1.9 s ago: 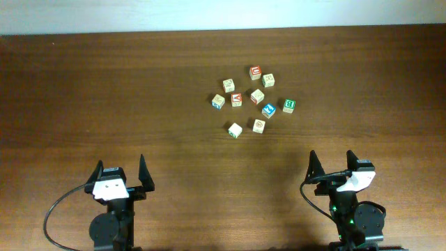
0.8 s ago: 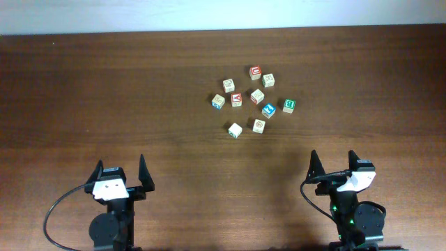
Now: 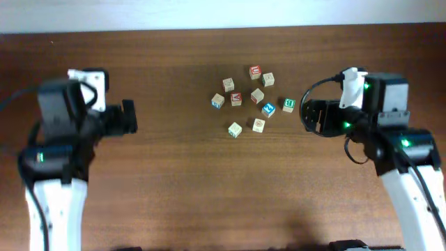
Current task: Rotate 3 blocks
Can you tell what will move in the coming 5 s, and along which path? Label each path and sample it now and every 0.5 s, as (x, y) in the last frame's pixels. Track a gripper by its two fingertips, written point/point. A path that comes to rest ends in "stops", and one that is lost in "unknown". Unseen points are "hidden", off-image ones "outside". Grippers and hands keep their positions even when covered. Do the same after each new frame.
green letter B block: (289, 106) (289, 106) (289, 106) (284, 123) (253, 156) (247, 162) (247, 162) (247, 162) (245, 163) (242, 163) (240, 163)
wooden block with red markings: (259, 126) (259, 126) (259, 126) (259, 126) hidden (259, 126) (260, 127) (261, 127) (261, 137) (259, 149) (259, 160)
robot's left gripper: (90, 108)/(131, 106) (118, 101)/(152, 99) (112, 104)/(147, 97) (112, 103)/(147, 96) (111, 94)/(145, 88) stops
robot's right gripper: (303, 111)/(338, 110) (293, 87)/(323, 90) (279, 99)/(295, 102) (279, 118)/(286, 119) (241, 162)/(251, 161) (244, 118)/(260, 119) (251, 122)/(267, 123) (256, 124)/(264, 125) (257, 155)/(264, 154) (242, 123)/(263, 120) (223, 127)/(235, 129)

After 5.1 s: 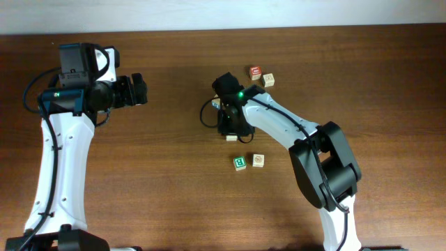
pale wooden block with green side: (231, 135) (225, 167) (226, 166) (226, 166) (233, 162) (228, 164) hidden hidden hidden hidden hidden
robot's left gripper: (111, 94)/(145, 87) (111, 94)/(145, 87) (122, 106)/(151, 100) (207, 160)/(207, 160) (226, 163)/(226, 163) (207, 155)/(222, 154) (182, 123)/(188, 122) (182, 123)/(188, 122) (167, 120)/(176, 117) (166, 123)/(175, 120) (165, 123)/(175, 120)
robot's right gripper: (225, 130)/(234, 130) (220, 164)/(229, 162) (261, 134)/(277, 133) (271, 152)/(271, 152) (261, 161)/(261, 161) (255, 149)/(265, 149) (237, 176)/(237, 176) (238, 167)/(238, 167) (207, 168)/(208, 168) (220, 157)/(220, 157) (221, 171)/(221, 171)

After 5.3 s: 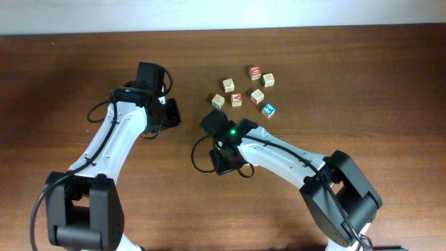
robot's left gripper: (165, 123)/(175, 120) (165, 123)/(176, 120) (165, 123)/(176, 120) (165, 123)/(176, 120) (139, 120)/(157, 115) (137, 120)/(158, 114) (136, 121)/(159, 114) (169, 122)/(194, 121) (168, 122)/(195, 120) (140, 116)/(169, 108) (140, 117)/(169, 108)
robot's right gripper: (226, 165)/(226, 165) (227, 172)/(227, 172) (227, 163)/(227, 163) (230, 160)/(230, 160) (206, 138)/(206, 138) (218, 143)/(218, 143) (222, 133)/(224, 133) (234, 140)/(234, 140) (233, 146)/(234, 146) (225, 146)/(227, 145) (226, 150)/(228, 150)

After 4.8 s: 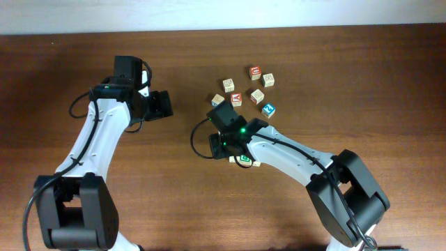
green letter B block: (245, 158) (252, 159) (254, 160) (255, 161) (256, 164) (256, 165) (256, 164) (253, 162) (249, 159) (245, 156) (243, 155)
wooden block with red markings: (256, 160) (262, 161) (263, 162) (265, 163) (267, 165) (267, 167) (265, 166) (262, 164) (255, 159) (248, 153) (245, 151)
pale wooden block with green side: (235, 156) (241, 157) (243, 157) (245, 159) (246, 161) (246, 162) (245, 161) (244, 159) stops
robot's left gripper: (140, 116)/(169, 108) (136, 115)/(168, 108) (212, 136)/(212, 136) (235, 149)/(235, 149) (241, 159)/(241, 159) (240, 158)/(240, 158) (241, 157)/(241, 157) (240, 156)/(240, 156) (233, 154)/(233, 154) (231, 154)/(231, 154) (241, 158)/(241, 158)
robot's right gripper: (218, 147)/(220, 146) (246, 111)/(260, 109) (275, 162)/(275, 162) (273, 162)/(273, 162) (273, 166)/(273, 166) (275, 166)/(275, 166) (273, 167)/(273, 167) (271, 166)/(271, 166) (262, 159)/(262, 159) (257, 155)/(258, 155) (243, 152)/(243, 152)

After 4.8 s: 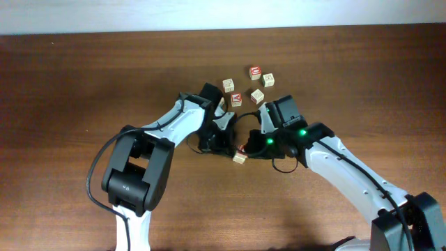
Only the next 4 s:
robot's left gripper: (233, 155)/(233, 155) (216, 137)/(216, 137) (132, 71)/(174, 72) (128, 71)/(171, 72) (128, 72)/(171, 73) (123, 78)/(165, 78) (112, 160)/(150, 160) stops
robot's right gripper: (246, 150)/(246, 150) (245, 153)/(245, 153) (311, 160)/(354, 153) (341, 136)/(387, 134) (312, 154)/(348, 150) stops

